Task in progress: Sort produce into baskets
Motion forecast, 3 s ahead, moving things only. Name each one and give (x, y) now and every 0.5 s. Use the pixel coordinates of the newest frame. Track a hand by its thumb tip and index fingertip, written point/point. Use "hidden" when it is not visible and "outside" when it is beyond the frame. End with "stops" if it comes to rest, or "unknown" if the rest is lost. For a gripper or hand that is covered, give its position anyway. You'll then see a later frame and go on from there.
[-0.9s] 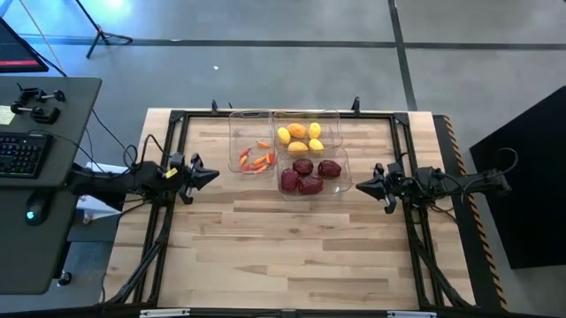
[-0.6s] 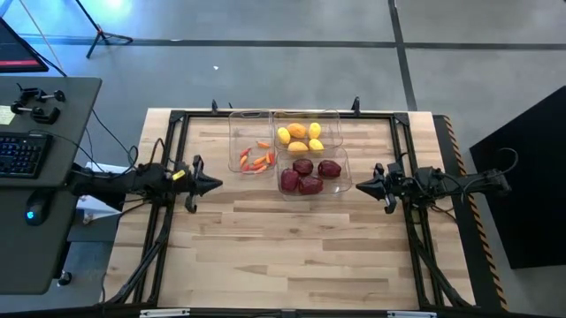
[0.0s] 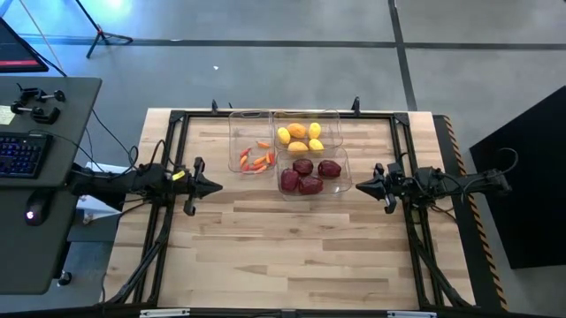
human hand: outside outside outside (23, 221)/(47, 214) (25, 215)/(47, 209) (27, 206)/(47, 201) (30, 196)/(47, 193)

